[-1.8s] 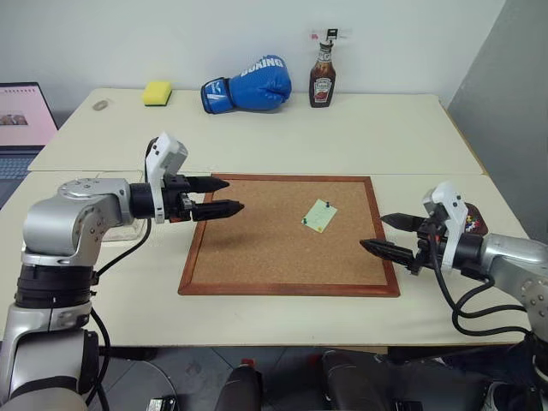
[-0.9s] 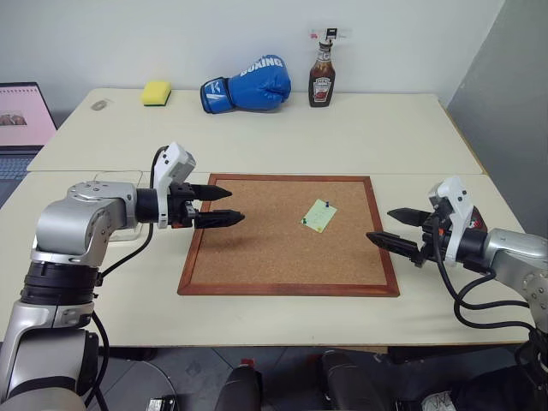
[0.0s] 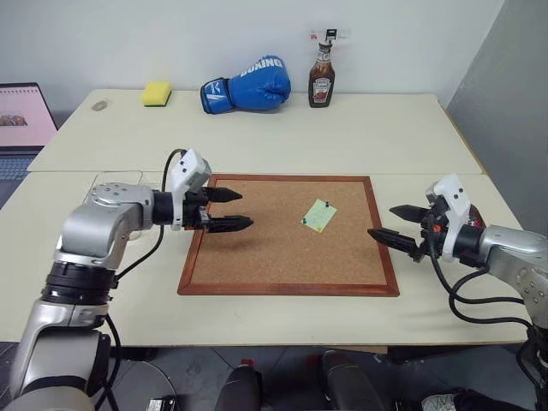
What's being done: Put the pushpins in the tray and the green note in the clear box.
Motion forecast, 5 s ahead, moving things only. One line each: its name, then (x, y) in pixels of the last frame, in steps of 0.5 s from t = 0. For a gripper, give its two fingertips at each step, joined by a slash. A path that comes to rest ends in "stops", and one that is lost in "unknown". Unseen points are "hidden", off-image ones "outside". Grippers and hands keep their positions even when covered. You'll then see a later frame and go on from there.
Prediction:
blue pushpin: (327, 205) (327, 205) (327, 205) (327, 205) (326, 204) (325, 199) hidden hidden hidden hidden (458, 208)
left gripper: (243, 196)/(254, 222) (279, 205)/(283, 214) (277, 229)/(277, 232) (277, 230)/(277, 233) stops
right gripper: (389, 210)/(367, 230) (366, 199)/(341, 218) (346, 197)/(323, 215) (331, 199)/(310, 212) (327, 200)/(316, 207) (323, 196)/(320, 198) (373, 172)/(370, 175) (446, 189)/(443, 192) (454, 197)/(450, 199) (453, 197)/(439, 202) (402, 184)/(371, 197)

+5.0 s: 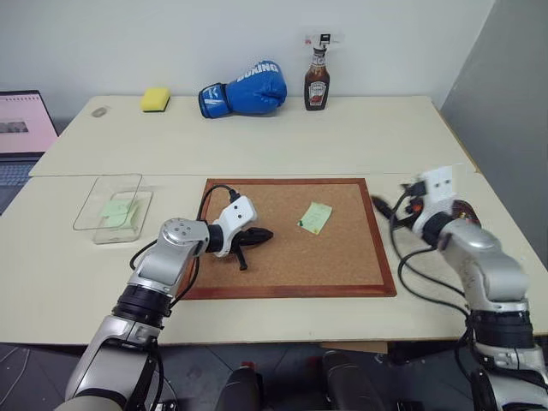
yellow pushpin: (316, 231) (316, 231) (315, 231) (314, 230) hidden hidden hidden hidden (447, 215) stops
right gripper: (402, 184)/(371, 197) (340, 207)/(318, 228) (310, 219)/(297, 236) (307, 223)/(303, 230) (308, 207)/(307, 210) (401, 191)/(399, 193) (458, 191)/(453, 194) (451, 196)/(441, 200) (411, 189)/(389, 202) (336, 200)/(313, 223) (300, 213)/(286, 232)

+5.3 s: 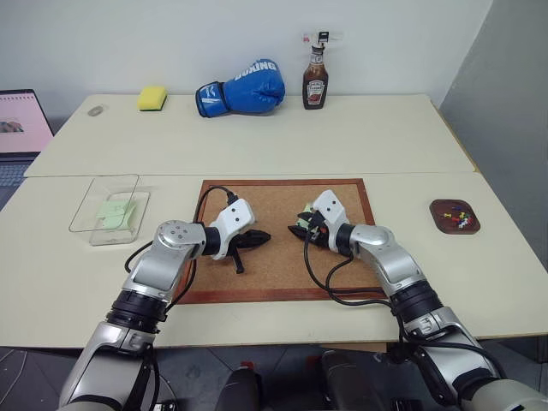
green paper note: (312, 218) (314, 212) (319, 187) (325, 194) (312, 201) (302, 207) (292, 220) (297, 218) (335, 206) (369, 216) (358, 215)
left gripper: (271, 235)/(271, 237) (272, 234)/(272, 237) (272, 234)/(272, 236) (280, 188)/(285, 192) (295, 196)/(301, 199) (301, 205)/(305, 207) (293, 218)/(295, 220) (298, 215)/(300, 219) (338, 203)/(340, 206) (376, 213)/(377, 217) (362, 213)/(364, 217)
right gripper: (297, 215)/(287, 227) (293, 216)/(292, 219) (296, 191)/(295, 194) (302, 206)/(301, 211) (291, 219)/(291, 224) (283, 222)/(283, 227) (278, 221)/(278, 226) (334, 205)/(333, 209) (452, 182)/(450, 185) (466, 199)/(462, 203) (459, 198)/(449, 204)

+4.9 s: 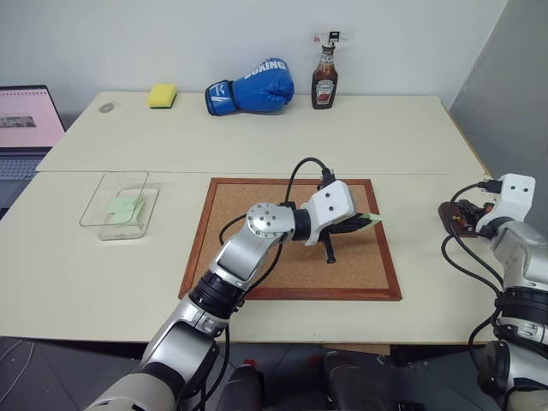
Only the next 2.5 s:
green paper note: (366, 219) (325, 199) (285, 179) (209, 152) (100, 170) (130, 204)
left gripper: (371, 218)/(372, 221) (329, 196)/(331, 200) (287, 175)/(289, 178) (211, 150)/(213, 152) (93, 165)/(106, 168) (99, 164)/(139, 164)
right gripper: (465, 199)/(456, 204) (434, 193)/(419, 203) (404, 186)/(382, 203) (357, 178)/(330, 205) (301, 174)/(283, 216) (318, 178)/(295, 214)

